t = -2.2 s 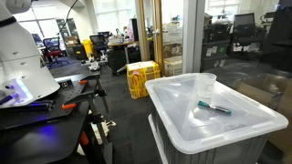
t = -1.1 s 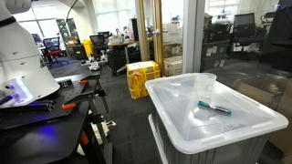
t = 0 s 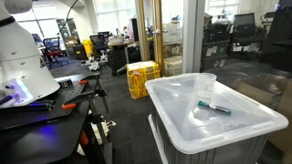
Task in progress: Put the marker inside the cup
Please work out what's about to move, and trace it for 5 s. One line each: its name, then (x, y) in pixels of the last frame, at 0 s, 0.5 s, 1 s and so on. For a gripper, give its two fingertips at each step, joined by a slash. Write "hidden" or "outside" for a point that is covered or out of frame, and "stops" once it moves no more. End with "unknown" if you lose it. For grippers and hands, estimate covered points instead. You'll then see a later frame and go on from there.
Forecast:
gripper: outside outside (203, 10)/(206, 3) (202, 30)/(206, 21) (201, 32)/(206, 23) (203, 34)/(209, 24) (204, 47)/(211, 36) (213, 61)/(218, 50) (213, 76)/(218, 64) (215, 85)/(220, 73) (211, 94)/(217, 83)

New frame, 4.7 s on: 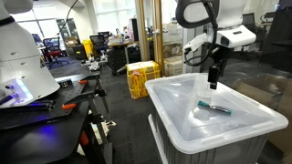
green-capped marker: (214, 108) (214, 108) (214, 108) (214, 108) (214, 108) (214, 108) (214, 108) (215, 108) (221, 103) (233, 89) (237, 79)
gripper: (214, 89)/(220, 77) (211, 97)/(218, 86) (211, 103)/(217, 93) (215, 109)/(221, 98) (215, 111)/(221, 100) (215, 111)/(222, 101) (215, 114)/(220, 105) (218, 112)/(220, 109) (224, 107)/(225, 105) (239, 93)/(239, 91) (246, 81)/(246, 78)

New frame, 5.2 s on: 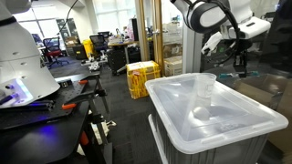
green-capped marker: (239, 75) (233, 68) (225, 64) (220, 63) (216, 63) (214, 64) (214, 67) (214, 68) (216, 68) (217, 69) (216, 72)
gripper: (244, 77)/(244, 75) (239, 71)/(239, 68) (230, 65)/(230, 63) (223, 63)/(223, 61) (220, 62)/(220, 60) (219, 63)/(219, 62) (218, 67)/(218, 65) (218, 67)/(218, 66) (220, 67)/(219, 66) (222, 68)/(221, 66) (222, 70)/(221, 68)

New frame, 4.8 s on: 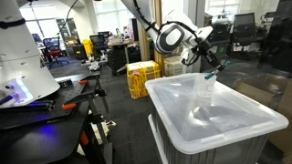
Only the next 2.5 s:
green-capped marker: (218, 70) (214, 75) (211, 80) (208, 85) stops
gripper: (222, 69)/(221, 68) (221, 70)/(220, 68) (223, 69)/(220, 63) (225, 64)/(222, 57) (228, 52)/(225, 45) (226, 39)/(224, 31)

